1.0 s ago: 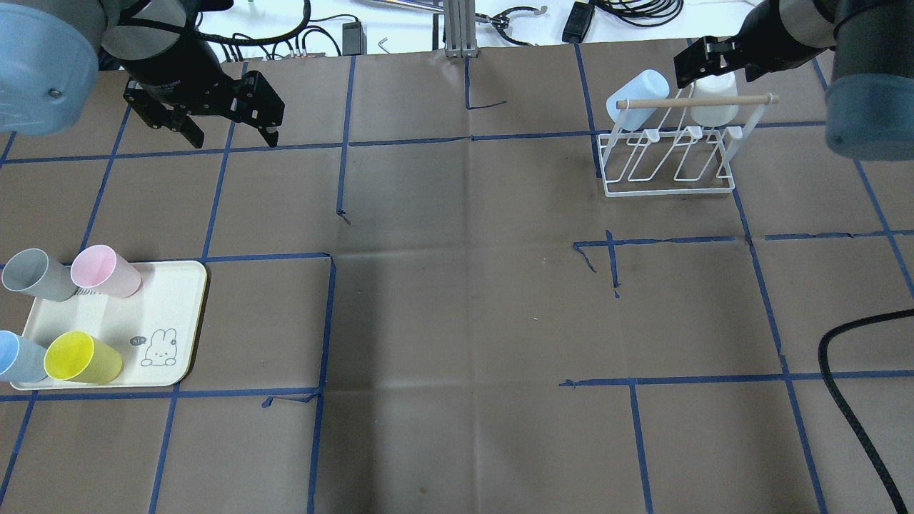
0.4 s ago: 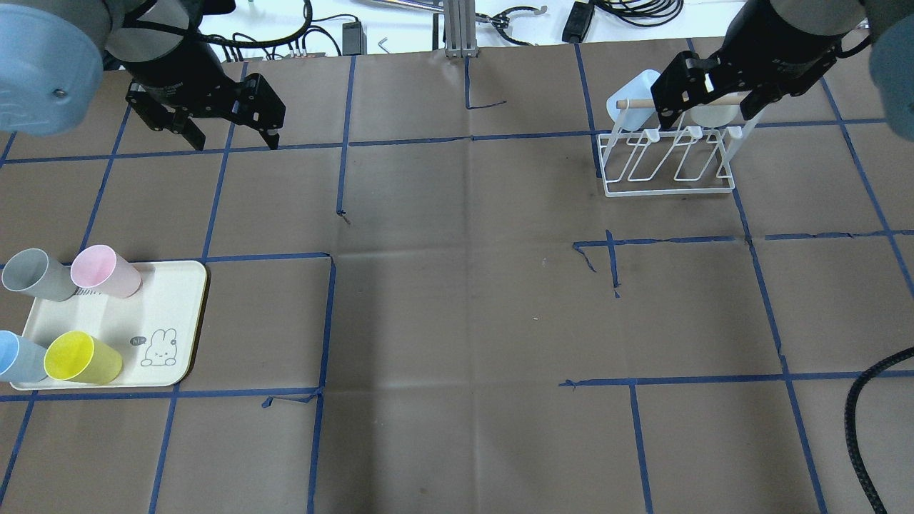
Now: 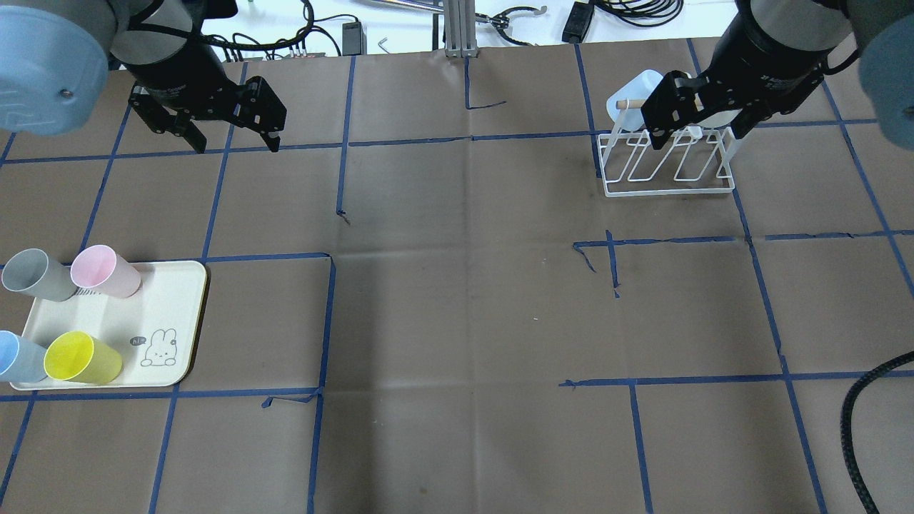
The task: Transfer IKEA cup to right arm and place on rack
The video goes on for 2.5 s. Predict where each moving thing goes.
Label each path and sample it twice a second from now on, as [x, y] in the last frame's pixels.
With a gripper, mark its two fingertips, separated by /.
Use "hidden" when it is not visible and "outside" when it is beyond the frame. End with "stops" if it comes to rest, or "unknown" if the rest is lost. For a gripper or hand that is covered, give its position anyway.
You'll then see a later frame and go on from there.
robot's right gripper: [656, 143]/[730, 134] [659, 159]/[738, 149] [637, 165]/[716, 154] stops

